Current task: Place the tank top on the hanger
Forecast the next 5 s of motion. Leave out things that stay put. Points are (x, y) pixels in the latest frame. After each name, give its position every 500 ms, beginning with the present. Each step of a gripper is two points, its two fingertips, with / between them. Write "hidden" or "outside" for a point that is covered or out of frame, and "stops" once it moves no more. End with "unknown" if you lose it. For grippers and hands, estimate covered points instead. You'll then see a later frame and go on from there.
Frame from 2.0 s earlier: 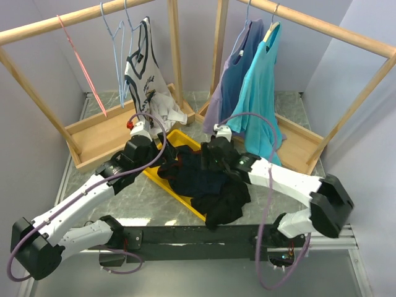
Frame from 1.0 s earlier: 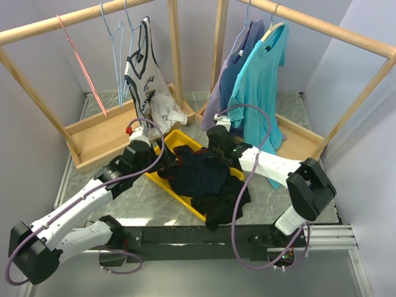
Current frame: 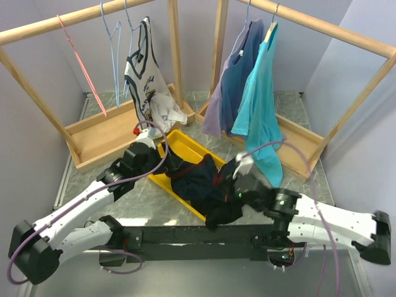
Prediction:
navy tank top with maroon trim: (199, 178) (199, 189) (199, 188) (199, 185) (199, 158) (197, 104) (192, 107) (188, 151) (195, 175) (192, 180) (190, 181)
robot's left gripper: (165, 163)/(181, 160) (183, 156)/(200, 157) (205, 158)/(219, 164) (207, 165)/(207, 165) (182, 109)/(182, 109) (147, 28)/(147, 28) (145, 35)/(145, 35) (163, 102)/(163, 102) (173, 183)/(173, 183) (168, 174)/(179, 175) (106, 81)/(125, 72)
robot's right gripper: (219, 184)/(219, 184) (209, 213)/(209, 213) (212, 212)/(212, 212) (217, 209)/(217, 209) (224, 131)/(224, 131) (240, 45)/(240, 45) (235, 45)/(235, 45) (225, 128)/(225, 128) (214, 193)/(222, 192) (214, 176)/(226, 175) (208, 177)/(221, 174)

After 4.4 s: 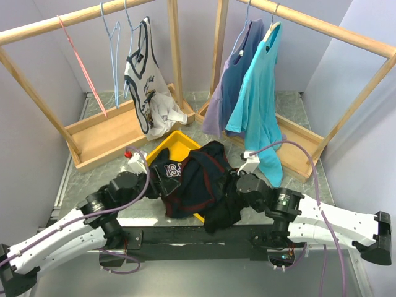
light blue wire hanger: (114, 58) (114, 58) (115, 58) (116, 58) (112, 57) (104, 60) (102, 77) (110, 109) (133, 139) (155, 161) (154, 175)
robot's left gripper: (167, 183)/(179, 182) (124, 102)/(139, 98) (103, 55)/(121, 48) (101, 64)/(115, 58) (115, 69)/(115, 69) (106, 61)/(107, 60) (110, 87)/(111, 87) (102, 122)/(102, 122) (144, 154)/(144, 154) (146, 176)/(146, 176) (144, 196)/(144, 196)
robot's right gripper: (214, 180)/(226, 179) (210, 176)/(223, 174) (205, 180)/(217, 176) (203, 182)/(215, 178) (202, 182)/(214, 178) (202, 182)/(214, 178) (203, 177)/(215, 174) (208, 175)/(220, 172) (211, 170)/(222, 167) (203, 168)/(211, 166) (211, 161)/(211, 161)

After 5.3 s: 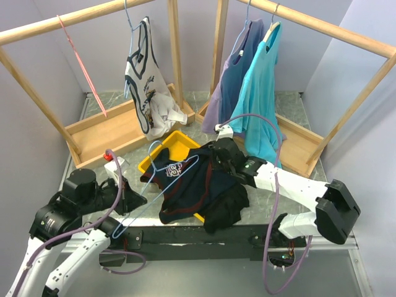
light blue wire hanger: (156, 183) (166, 173) (196, 177) (203, 168) (203, 168) (205, 169) (209, 171) (210, 170) (215, 170) stops
robot's left gripper: (146, 200)/(146, 200) (156, 189)/(156, 189) (192, 189)/(192, 189) (202, 178)/(202, 178) (202, 172)/(202, 172) (204, 176)/(204, 176) (204, 180)/(204, 180) (196, 173)/(203, 179) (173, 180)/(180, 181) (163, 201)/(170, 200) (163, 205)/(169, 205)
robot's right gripper: (211, 157)/(211, 157) (212, 154)/(212, 154) (216, 158)/(216, 158) (223, 158)/(223, 158) (219, 158)/(230, 154) (205, 148)/(215, 143) (213, 146)/(213, 146) (213, 148)/(213, 148) (216, 148)/(216, 148) stops

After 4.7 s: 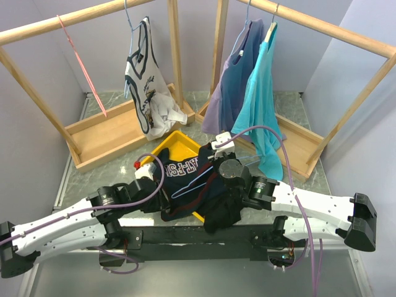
navy tank top with maroon trim: (194, 181) (194, 181) (194, 179) (194, 176) (194, 171) (192, 165) (193, 163) (197, 165) (198, 168) (198, 171) (199, 175)
light blue wire hanger: (217, 170) (217, 171) (211, 169) (205, 166) (209, 157) (215, 140) (221, 128) (223, 128) (219, 131) (215, 133) (212, 138)
robot's left gripper: (161, 204)/(168, 204) (166, 203)/(167, 203) (172, 192)/(172, 192) (177, 161)/(177, 161) (176, 140)/(187, 140) (165, 107)/(176, 112) (152, 101)/(163, 112) (161, 139)/(167, 150) (170, 149)/(174, 156) (182, 154)/(183, 157) (185, 157)/(185, 157)
robot's right gripper: (216, 149)/(216, 149) (215, 150)/(215, 150) (211, 153)/(211, 153) (203, 145)/(203, 145) (206, 133)/(206, 133) (212, 111)/(212, 111) (244, 74)/(244, 74) (231, 100)/(231, 100) (227, 101)/(227, 101) (220, 104)/(220, 104) (219, 107)/(219, 107)

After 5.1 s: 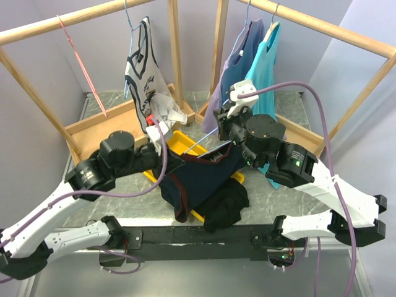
navy tank top with maroon trim: (199, 176) (198, 180) (196, 178) (189, 172) (171, 168) (155, 173) (151, 173) (151, 174) (152, 174) (148, 171) (140, 160)
light blue wire hanger: (210, 140) (201, 144) (187, 150) (166, 146) (133, 139) (109, 143) (104, 143) (108, 141) (108, 142) (103, 139) (92, 121)
robot's left gripper: (184, 160)/(184, 160) (181, 168)/(181, 169) (170, 177)/(171, 178) (151, 180)/(151, 180) (118, 177)/(118, 177) (99, 185)/(99, 185) (94, 183)/(94, 183) (102, 179)/(102, 179) (100, 180)/(101, 180) (96, 178)/(97, 178) (89, 162)/(89, 162)
robot's right gripper: (216, 110)/(216, 110) (200, 118)/(217, 111) (202, 119)/(223, 112) (212, 111)/(236, 105) (201, 114)/(224, 107) (190, 111)/(212, 105) (152, 100)/(173, 91) (113, 92)/(134, 83) (121, 91)/(142, 85) (138, 88)/(157, 84) (146, 84)/(164, 81)

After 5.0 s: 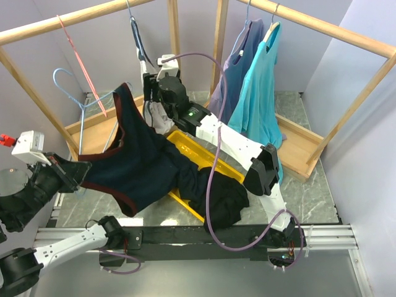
navy tank top with maroon trim: (140, 160) (134, 136) (130, 119) (140, 136) (147, 135) (150, 128) (147, 123) (147, 123) (146, 125) (145, 125) (142, 124)
light blue wire hanger: (92, 121) (77, 89) (72, 71) (98, 86) (117, 81) (119, 68) (111, 57) (108, 60) (105, 64) stops
robot's left gripper: (89, 162)/(89, 162) (78, 135)/(79, 135) (76, 118)/(76, 118) (105, 126)/(106, 126) (121, 112)/(122, 112) (128, 96)/(128, 96) (117, 81)/(118, 81) (116, 81)/(116, 81) (109, 87)/(116, 85) (112, 84)/(131, 80) (155, 141)/(173, 142)
robot's right gripper: (146, 84)/(164, 81) (149, 82)/(167, 79) (150, 80)/(168, 78) (151, 80)/(169, 77) (153, 80)/(171, 78) (154, 80)/(171, 78) (152, 79)/(170, 76) (151, 79)/(169, 76) (151, 87)/(169, 84) (158, 93)/(177, 90) (197, 121)/(215, 117)

